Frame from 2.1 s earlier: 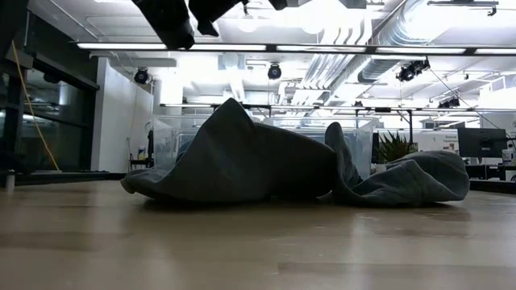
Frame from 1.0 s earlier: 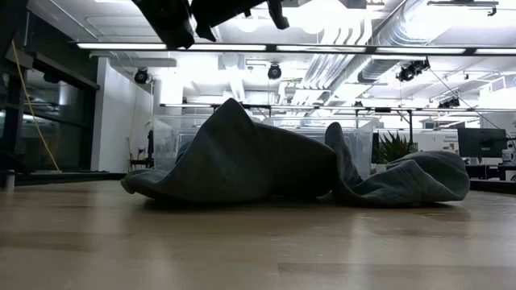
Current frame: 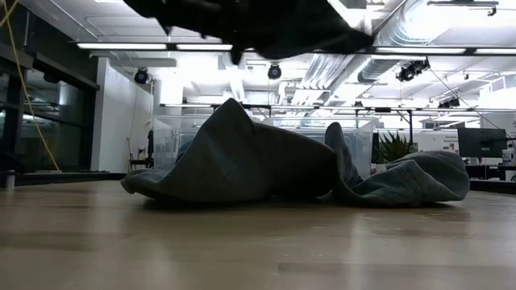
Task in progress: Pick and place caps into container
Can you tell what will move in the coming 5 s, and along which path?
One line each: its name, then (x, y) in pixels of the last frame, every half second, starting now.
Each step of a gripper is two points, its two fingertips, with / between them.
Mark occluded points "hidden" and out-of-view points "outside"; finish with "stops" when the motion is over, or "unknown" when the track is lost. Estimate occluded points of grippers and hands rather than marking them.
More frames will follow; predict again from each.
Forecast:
dark navy cap: (300, 23) (282, 31) (264, 39) (249, 45) (249, 46) (247, 49) (247, 50) (244, 52) (241, 58) (239, 63) (235, 60)
robot's left gripper: (278, 37)/(278, 37) (238, 44)/(238, 44) (227, 60)/(227, 59) (227, 58)/(227, 58) (227, 62)/(227, 62) (227, 63)/(227, 63) (227, 63)/(227, 63) (227, 63)/(227, 63) (225, 68)/(225, 67) (222, 74)/(222, 73) (219, 69)/(220, 68)
robot's right gripper: outside outside/(323, 0) (302, 40)/(306, 46) (307, 49)/(308, 57) (303, 56)/(305, 64) (289, 65)/(288, 75) (288, 51)/(281, 64) (263, 57)/(257, 69) (250, 60)/(243, 71) (248, 68)/(247, 69) (244, 64)/(244, 65)

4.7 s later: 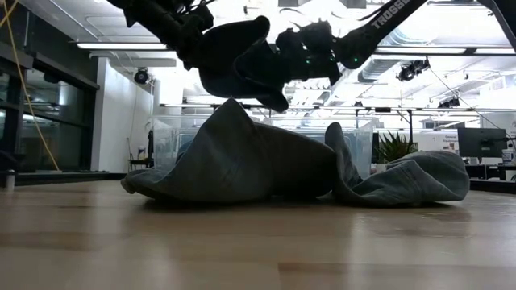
dark navy cap: (239, 64) (231, 58) (236, 75) (224, 75) (230, 77) (233, 68) (233, 61) (231, 56) (230, 53) (228, 50) (227, 54)
robot's left gripper: (223, 72)/(224, 71) (209, 58)/(212, 57) (176, 30)/(185, 30) (170, 34)/(179, 34) (166, 60)/(173, 64) (180, 70)/(185, 77) (193, 73)/(198, 79) (201, 66)/(206, 71) (202, 67)/(206, 69) (203, 68)/(203, 68) (199, 74)/(199, 74)
robot's right gripper: (246, 68)/(246, 69) (243, 63)/(243, 63) (241, 56)/(241, 56) (223, 52)/(223, 52) (227, 54)/(227, 54) (233, 41)/(233, 41) (234, 35)/(234, 35) (231, 33)/(231, 33) (226, 29)/(226, 29) (226, 30)/(226, 30) (228, 30)/(228, 34)

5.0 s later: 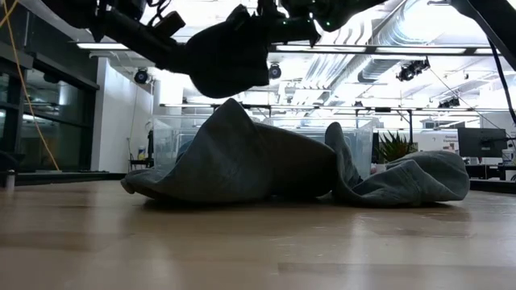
dark navy cap: (227, 54) (218, 53) (207, 54) (202, 48) (200, 56) (206, 59) (212, 63) (215, 66) (218, 69) (210, 95) (208, 113)
robot's left gripper: (199, 74)/(199, 74) (188, 70)/(189, 70) (179, 69)/(179, 69) (174, 57)/(175, 57) (174, 67)/(174, 67) (183, 64)/(183, 63) (186, 68)/(186, 67) (187, 64)/(187, 64) (187, 71)/(187, 71) (181, 92)/(182, 91) (178, 106)/(181, 101)
robot's right gripper: (228, 30)/(228, 34) (239, 25)/(237, 35) (249, 24)/(246, 31) (254, 60)/(252, 58) (264, 73)/(263, 66) (259, 69)/(255, 62) (259, 66)/(262, 64) (272, 38)/(273, 48) (258, 64)/(260, 74) (257, 72)/(259, 82) (259, 76)/(260, 85)

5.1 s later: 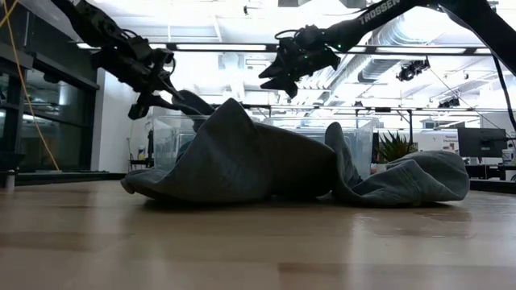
dark navy cap: (207, 116) (205, 119) (204, 122) (204, 122) (204, 123) (204, 126) (203, 134) (202, 140) stops
robot's left gripper: (178, 108)/(182, 99) (178, 99)/(186, 87) (170, 91)/(178, 85) (187, 87)/(187, 86) (185, 99)/(185, 99) (189, 123)/(189, 123) (196, 137)/(196, 137) (199, 115)/(199, 115) (195, 73)/(195, 73) (152, 94)/(152, 94) (137, 102)/(137, 102)
robot's right gripper: (259, 76)/(260, 85) (259, 77)/(261, 86) (257, 76)/(258, 84) (255, 75)/(255, 84) (255, 76)/(255, 84) (256, 84)/(259, 91) (257, 85)/(259, 92) (265, 76)/(267, 84) (274, 71)/(273, 79) (287, 73)/(288, 83) (324, 81)/(320, 90)

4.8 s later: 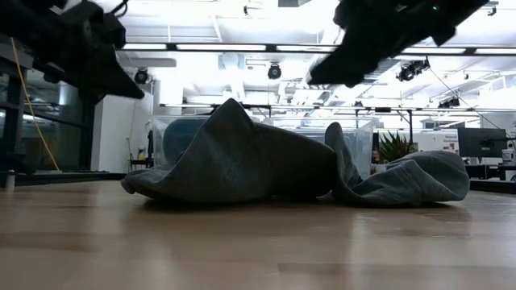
olive grey cap: (235, 160) (235, 160) (235, 160) (235, 160) (234, 157) (231, 150) (235, 109) (261, 39) (292, 37) (300, 87) (309, 107)
robot's left gripper: (144, 95)/(144, 95) (133, 113)/(133, 113) (120, 127)/(120, 127) (122, 125)/(122, 125) (122, 124)/(122, 124) (120, 124)/(120, 124) (115, 123)/(115, 123) (118, 120)/(118, 120) stops
robot's right gripper: (310, 74)/(307, 83) (349, 63)/(337, 76) (323, 107)/(311, 104) (312, 149)/(297, 139) (298, 156)/(287, 145) (291, 151)/(291, 151) (290, 96)/(289, 96) outside (311, 24)/(311, 23) (314, 82)/(314, 82) (322, 101)/(322, 101)

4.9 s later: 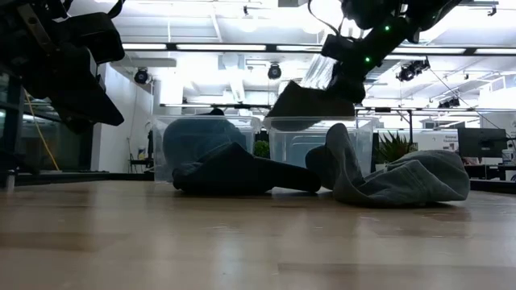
olive grey cap: (309, 106) (310, 112) (312, 122) (315, 134) stops
robot's right gripper: (320, 98)/(320, 98) (321, 104)/(321, 102) (323, 108)/(324, 104) (327, 108)/(328, 104) (338, 74)/(340, 75) (382, 103)/(386, 107) (392, 132)/(406, 139) (395, 151)/(411, 155) (392, 168)/(409, 173) (388, 180)/(403, 189) (389, 181)/(396, 185)

